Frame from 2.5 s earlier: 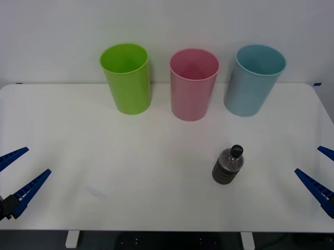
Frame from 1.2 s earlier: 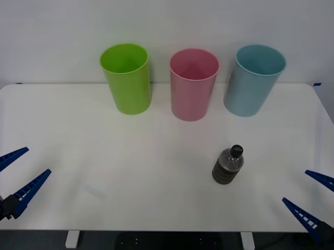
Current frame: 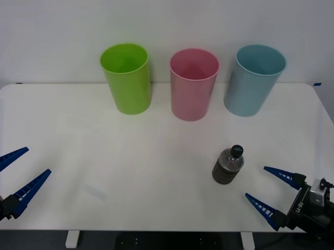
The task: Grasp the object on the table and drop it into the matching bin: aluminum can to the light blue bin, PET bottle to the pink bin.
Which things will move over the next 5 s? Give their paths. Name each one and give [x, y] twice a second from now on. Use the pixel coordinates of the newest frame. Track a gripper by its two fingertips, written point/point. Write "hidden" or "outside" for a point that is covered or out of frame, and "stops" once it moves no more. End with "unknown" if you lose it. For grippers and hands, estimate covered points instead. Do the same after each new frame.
black-capped PET bottle: [228, 166] [228, 166] [228, 166] [228, 166] [228, 166] [229, 164] [229, 163] [236, 157] [241, 140] [244, 111] [247, 81]
robot's right gripper: [249, 194]/[266, 170] [234, 185]/[251, 162] [222, 177]/[239, 156] [213, 173]/[231, 152] [212, 172]/[230, 151] [218, 165]/[224, 158] [219, 161]/[223, 157] [225, 156]/[229, 152] [229, 141]/[234, 136] [237, 117]/[241, 113] [239, 83]/[244, 79]

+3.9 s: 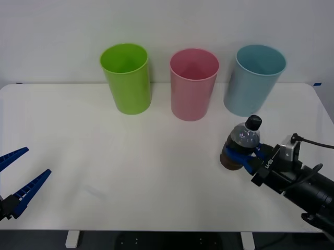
black-capped PET bottle: [241, 144] [244, 115] [247, 85] [246, 58] [228, 43] [211, 35] [199, 34] [194, 37] [186, 80] hidden hidden
robot's right gripper: [228, 143]/[233, 139] [236, 121]/[240, 117] [239, 87]/[244, 83] [231, 58]/[237, 54] [216, 41]/[222, 38] [198, 35]/[204, 33] [187, 34]/[193, 32] [183, 36]/[190, 32] [174, 40]/[199, 28] [180, 41]/[206, 28] [197, 58]/[222, 42]

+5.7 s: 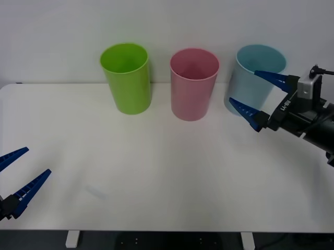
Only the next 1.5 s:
robot's right gripper: [232, 98]/[255, 74] [260, 129]/[282, 102] [281, 151]/[303, 124] [290, 160]/[313, 135]

